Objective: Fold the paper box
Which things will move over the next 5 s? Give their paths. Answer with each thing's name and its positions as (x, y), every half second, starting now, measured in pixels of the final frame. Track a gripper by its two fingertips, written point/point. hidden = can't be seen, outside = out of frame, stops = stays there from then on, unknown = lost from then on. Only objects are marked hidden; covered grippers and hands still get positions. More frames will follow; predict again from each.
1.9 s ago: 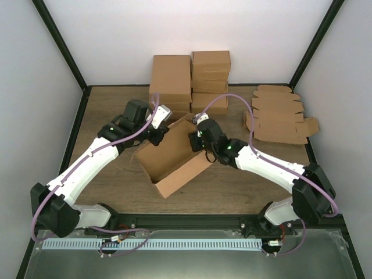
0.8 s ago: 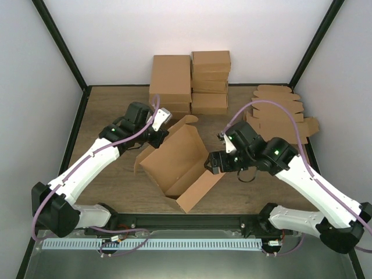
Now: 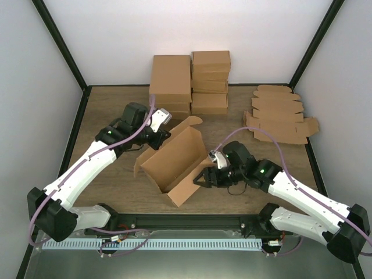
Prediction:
brown cardboard box: (178, 162) (176, 162) (177, 161) (174, 159) (170, 156) (171, 155) (177, 150) stops
robot's left gripper: (170, 134)/(170, 134) (176, 140)/(176, 140) (178, 142)/(179, 142) (180, 144)/(183, 145) (167, 135)/(180, 140) (159, 131)/(175, 136) (154, 135)/(172, 142) (157, 134)/(175, 140) (163, 132)/(181, 139) stops
robot's right gripper: (194, 182)/(205, 182) (186, 174)/(196, 174) (181, 169)/(192, 168) (180, 166)/(188, 165) (173, 159)/(182, 159) (173, 159)/(183, 158) (183, 152)/(194, 151) (193, 132)/(205, 130) (197, 114)/(205, 106) (199, 119)/(205, 107) (196, 115)/(201, 101)

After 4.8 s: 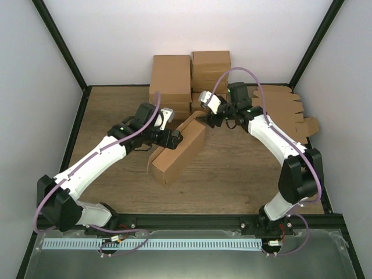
robot's left gripper: (164, 132)/(182, 138) (166, 132)/(183, 139) (167, 130)/(185, 137) (168, 130)/(185, 138) (169, 129)/(186, 137) (168, 129)/(186, 138) (169, 130)/(186, 138) (178, 136)/(196, 146) (175, 134)/(193, 145) (177, 135)/(192, 144) (178, 135)/(192, 144)
robot's right gripper: (198, 118)/(204, 103) (198, 115)/(200, 107) (199, 112)/(199, 112) (197, 118)/(197, 118) (197, 118)/(204, 103) (198, 116)/(201, 102) (199, 114)/(199, 114) (200, 117)/(201, 117) (199, 123)/(199, 123) (199, 124)/(200, 124) (201, 126)/(201, 125)

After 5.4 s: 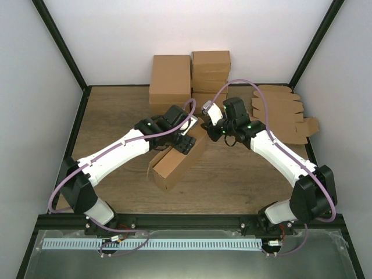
brown cardboard box: (178, 155) (178, 155) (178, 155) (177, 155) (178, 148) (184, 145) stops
robot's left gripper: (179, 135)/(193, 144) (179, 135)/(193, 145) (180, 135)/(193, 145) (178, 133)/(194, 146) (150, 115)/(173, 122) (125, 124)/(149, 126) (132, 129)/(153, 133) (137, 136)/(151, 140) (140, 138)/(152, 141) (144, 137)/(155, 139) (145, 140)/(150, 141)
robot's right gripper: (202, 125)/(203, 125) (203, 126)/(203, 125) (203, 128)/(203, 128) (202, 129)/(202, 129) (208, 127)/(208, 127) (216, 126)/(217, 126) stops

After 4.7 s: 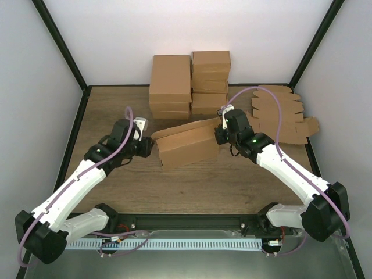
robot's left gripper: (144, 140)/(154, 141) (150, 140)/(150, 140) (152, 140)/(155, 140) (152, 139)/(152, 138) (153, 138)/(153, 138) (152, 138)/(152, 138) (152, 139)/(152, 139) stops

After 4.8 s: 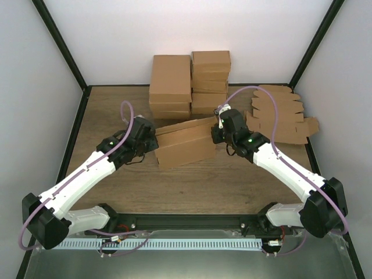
robot's left gripper: (152, 141)/(152, 141) (153, 142)/(153, 142) (149, 147)/(156, 144) (145, 150)/(156, 146) (138, 142)/(157, 135) (128, 129)/(150, 122) (137, 130)/(150, 125) (148, 136)/(153, 134) (151, 137)/(155, 136) (153, 142)/(154, 142) (146, 141)/(152, 139)
robot's right gripper: (215, 126)/(216, 126) (215, 126)/(216, 126) (214, 129)/(218, 128) (212, 127)/(224, 124) (208, 122)/(231, 117) (210, 109)/(234, 106) (209, 107)/(227, 106) (212, 114)/(220, 113) (213, 117)/(217, 117) (213, 125)/(216, 125) (214, 125)/(221, 124)

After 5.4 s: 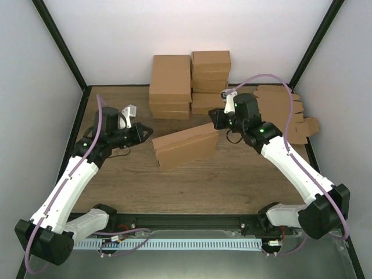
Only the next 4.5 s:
robot's left gripper: (152, 131)/(152, 131) (157, 132)/(157, 132) (158, 134)/(158, 134) (160, 136)/(160, 136) (162, 143)/(162, 143) (163, 143)/(163, 143) (164, 144)/(164, 144) (164, 141)/(164, 141) (165, 145)/(165, 145) (164, 146)/(164, 146)
robot's right gripper: (210, 112)/(212, 112) (204, 113)/(204, 113) (206, 114)/(206, 114) (205, 116)/(205, 116) (206, 121)/(206, 121) (207, 125)/(207, 125) stops

